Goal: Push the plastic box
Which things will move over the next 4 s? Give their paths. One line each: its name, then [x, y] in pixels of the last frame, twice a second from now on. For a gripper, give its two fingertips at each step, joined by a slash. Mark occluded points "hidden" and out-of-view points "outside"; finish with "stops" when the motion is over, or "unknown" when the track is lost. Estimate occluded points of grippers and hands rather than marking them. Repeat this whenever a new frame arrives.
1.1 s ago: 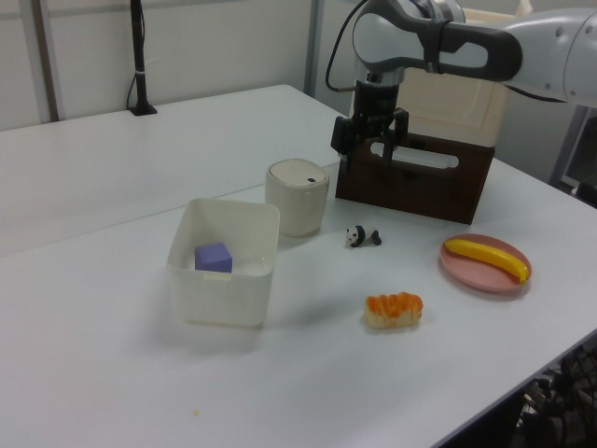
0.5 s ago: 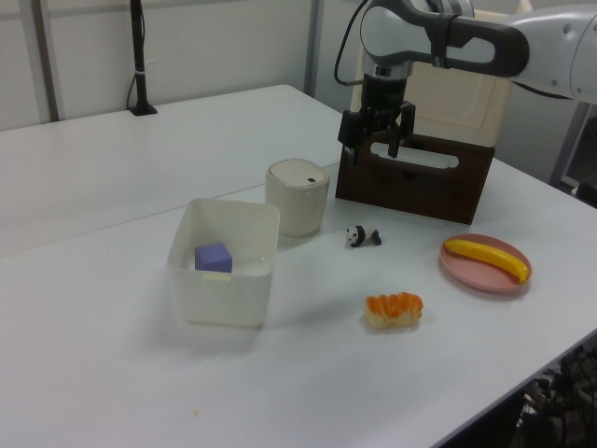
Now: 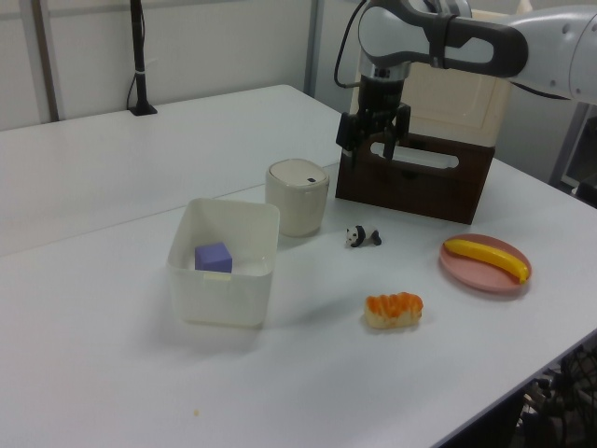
translucent white plastic box: [225, 261] [225, 261] [225, 261] [225, 261] [225, 261] [225, 261] [209, 261] [201, 260] [201, 260]
purple cube: [214, 260] [214, 260] [214, 260] [214, 260] [214, 260] [214, 260] [196, 260] [190, 260] [189, 259]
gripper: [387, 159]/[352, 167] [358, 173]/[324, 183] [312, 178]/[285, 190] [281, 193]/[264, 214] [302, 215]/[298, 238] [300, 222]/[299, 247] [269, 244]/[269, 272] [264, 230]/[262, 258] [329, 185]/[308, 205]

